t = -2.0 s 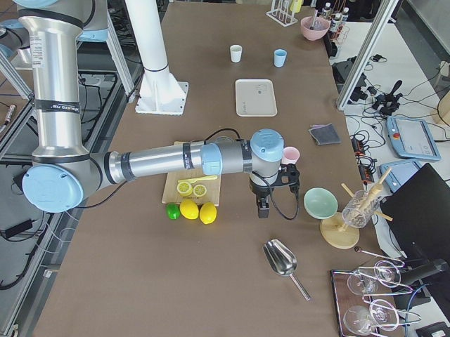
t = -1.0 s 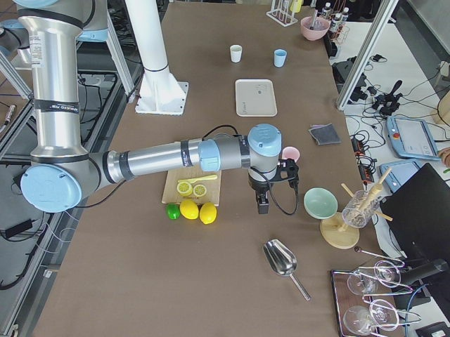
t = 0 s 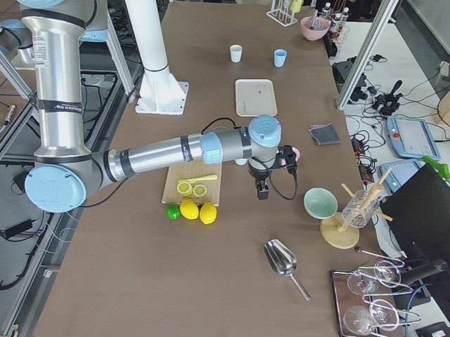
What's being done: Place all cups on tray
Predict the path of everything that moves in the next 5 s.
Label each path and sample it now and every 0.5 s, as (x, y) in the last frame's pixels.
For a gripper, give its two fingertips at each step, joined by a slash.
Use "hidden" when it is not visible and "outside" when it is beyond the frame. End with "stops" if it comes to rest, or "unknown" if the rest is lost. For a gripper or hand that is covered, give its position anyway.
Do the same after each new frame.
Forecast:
green cup: (240, 155) (240, 155) (240, 155) (240, 155) (240, 155) (240, 155) (243, 146) (246, 137) hidden hidden hidden
robot's left gripper: outside outside outside/(250, 4) (251, 4)/(249, 9) (249, 4)/(247, 9) (247, 4)/(245, 9) (244, 11)/(244, 16) (238, 27)/(238, 32) (236, 39)/(236, 44) (236, 44)/(236, 48) (237, 49)/(237, 49)
robot's right gripper: (256, 173)/(260, 196) (252, 163)/(256, 184) (242, 150)/(246, 169) (236, 151)/(239, 167) (240, 153)/(243, 167) (240, 156)/(242, 164) (240, 155)/(240, 155) (248, 137)/(248, 138) (250, 127)/(250, 127) (249, 116)/(249, 117) (247, 111)/(247, 111)

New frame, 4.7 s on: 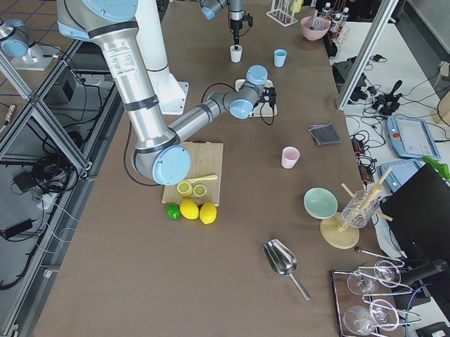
white cup: (236, 53) (240, 58) (244, 63) (244, 69) (244, 75) (245, 81) stops
pink cup: (290, 157) (290, 157) (290, 157) (290, 157) (290, 157) (290, 157) (290, 157) (290, 157) (291, 152) (293, 132) (287, 115)
robot's left gripper: (236, 46)/(236, 49) (239, 50)/(239, 51) (243, 64)/(243, 64) (244, 73)/(244, 73) (249, 66)/(250, 71) (260, 49)/(261, 56) (266, 39)/(266, 47) (267, 37)/(268, 45) (275, 30)/(275, 38) (279, 35)/(280, 43) (276, 47)/(277, 54)
robot's right gripper: (248, 113)/(248, 113) (246, 109)/(247, 110) (242, 107)/(242, 107) (246, 101)/(245, 108) (264, 102)/(264, 118) (285, 128)/(286, 144) (294, 150)/(295, 165) (289, 156)/(290, 169) (289, 159)/(289, 163) (293, 135)/(293, 135) (287, 110)/(286, 110)

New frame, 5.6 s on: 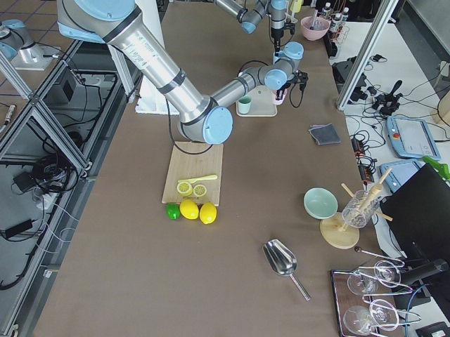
pink cup: (279, 95) (276, 98) (272, 100) stops
blue cup: (278, 59) hidden hidden hidden (261, 79) stops
robot's left gripper: (276, 53)/(276, 55) (278, 55)/(278, 56) (265, 68)/(265, 68) (260, 71)/(260, 72) (263, 40)/(263, 48) (262, 13)/(260, 21) outside/(251, 3) outside/(248, 3) outside/(251, 3) outside/(254, 3) outside/(258, 1)
robot's right gripper: (277, 99)/(277, 99) (271, 100)/(271, 101) (270, 92)/(269, 103) (271, 88)/(270, 102) (282, 99)/(281, 115) (291, 134)/(294, 152) (289, 161)/(295, 181) (283, 169)/(289, 190) (276, 173)/(282, 193) (269, 172)/(275, 193) (267, 182)/(272, 204)

